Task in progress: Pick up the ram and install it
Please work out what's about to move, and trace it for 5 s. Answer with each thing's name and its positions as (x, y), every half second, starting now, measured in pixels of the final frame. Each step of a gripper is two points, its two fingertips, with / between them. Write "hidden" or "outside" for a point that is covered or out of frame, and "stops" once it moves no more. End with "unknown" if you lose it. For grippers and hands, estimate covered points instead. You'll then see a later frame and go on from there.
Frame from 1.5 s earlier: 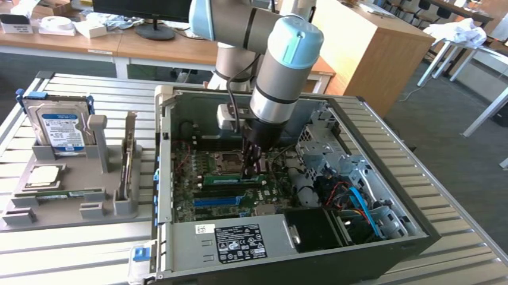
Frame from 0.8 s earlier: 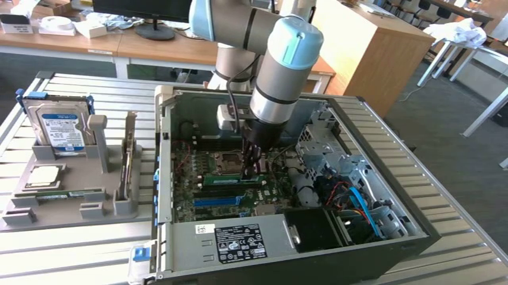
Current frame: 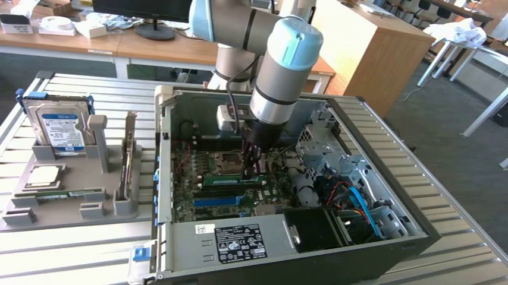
gripper: (245, 178)/(245, 179) (245, 179)/(245, 179) (244, 179)/(244, 180) (244, 180)/(244, 180) (244, 179)/(245, 182) (243, 175)/(245, 185) (243, 175)/(245, 185) (243, 175)/(245, 185) (243, 174)/(246, 184) (245, 170)/(247, 180) (246, 166)/(249, 175)

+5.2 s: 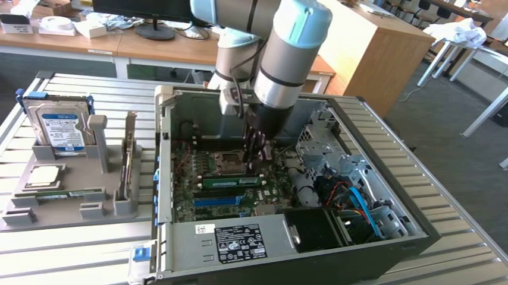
gripper: (247, 164)/(249, 173) (248, 159)/(251, 169) (249, 154)/(252, 163) (251, 148)/(254, 158) (252, 143)/(255, 153) (254, 139)/(257, 148) (255, 135)/(258, 144) (256, 131)/(259, 140) stops

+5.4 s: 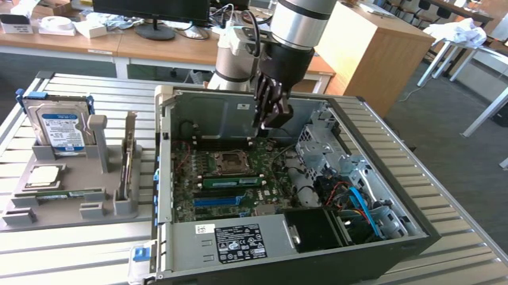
gripper: (257, 127)/(260, 137) (258, 131)/(259, 133) (259, 132)/(259, 132) (259, 132)/(259, 132) (259, 132)/(259, 132) (260, 132)/(260, 132) (263, 132)/(263, 132) (266, 132)/(266, 132) (268, 132)/(268, 132) (271, 132)/(271, 132) (273, 132)/(273, 132)

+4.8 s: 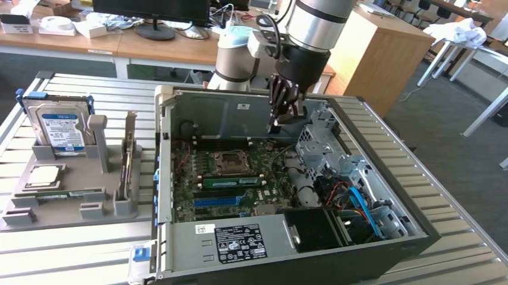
gripper: (272, 132)/(272, 132) (273, 132)/(273, 132) (273, 132)/(273, 133) (272, 134)/(272, 134) (272, 135)/(272, 135) (271, 137)/(271, 137) (271, 139)/(271, 139) (270, 141)/(270, 141) (269, 143)/(269, 143) (268, 145)/(268, 145) (268, 148)/(268, 148)

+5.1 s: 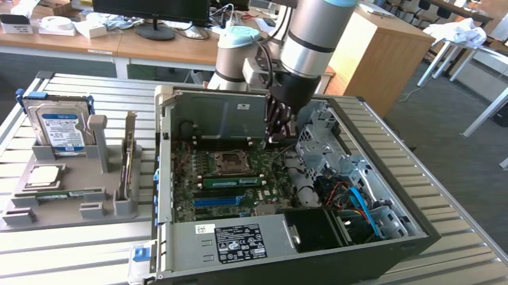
gripper: (267, 148)/(267, 148) (267, 151)/(267, 151) (266, 153)/(266, 153) (265, 155)/(265, 155) (265, 157)/(265, 157) (264, 159)/(264, 159) (263, 161)/(263, 161) (262, 163)/(262, 163) stops

